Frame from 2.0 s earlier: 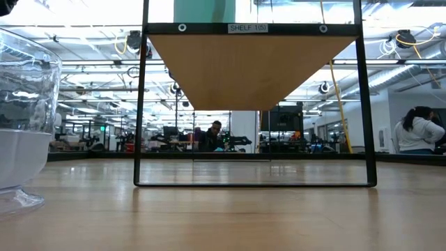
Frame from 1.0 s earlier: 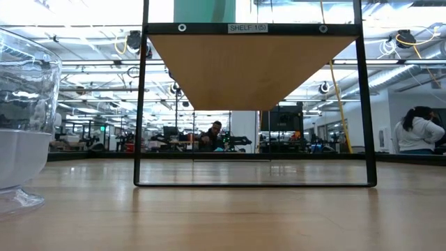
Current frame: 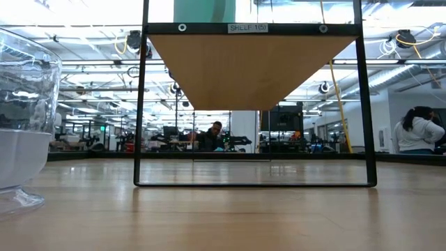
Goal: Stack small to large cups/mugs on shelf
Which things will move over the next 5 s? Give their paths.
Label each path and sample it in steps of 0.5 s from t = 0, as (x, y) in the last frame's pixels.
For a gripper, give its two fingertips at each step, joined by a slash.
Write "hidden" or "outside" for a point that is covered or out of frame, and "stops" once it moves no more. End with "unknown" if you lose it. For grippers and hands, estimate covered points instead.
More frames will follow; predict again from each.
clear footed glass mug: (25, 119) (25, 119) (25, 119) (25, 119) (31, 99) (35, 71) (32, 57) (36, 56) (40, 56) (43, 54) (45, 53)

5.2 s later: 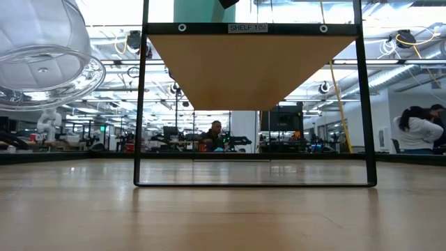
clear footed glass mug: (45, 53) (42, 54) (40, 52) hidden hidden hidden hidden hidden hidden (271, 8) (268, 10)
robot's right gripper: outside outside outside outside outside outside outside outside outside outside (286, 3)/(286, 5)

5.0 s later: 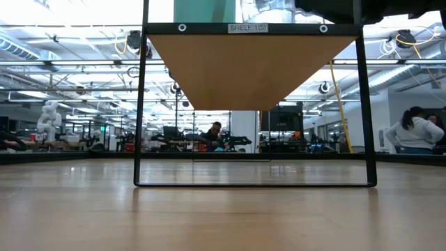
robot's left gripper: outside outside outside outside (157, 5)/(156, 5) (164, 33)/(164, 32) (161, 48)/(161, 48) (143, 57)/(143, 57) (129, 58)/(129, 57) (125, 61)/(125, 61) (125, 62)/(125, 62)
robot's right gripper: (286, 3)/(286, 5) (286, 9)/(286, 13) outside/(296, 5) outside outside outside (362, 7)/(362, 7) (359, 24)/(359, 24) (351, 32)/(351, 32) (347, 40)/(347, 40) (343, 60)/(343, 60)

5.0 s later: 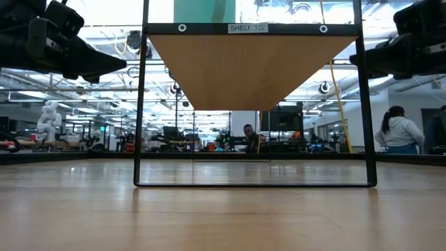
robot's left gripper: (125, 62)/(125, 62) (125, 62)/(125, 62) (123, 62)/(123, 62) (119, 63)/(119, 63) (115, 63)/(115, 63) (104, 59)/(104, 59) (99, 55)/(99, 55) stops

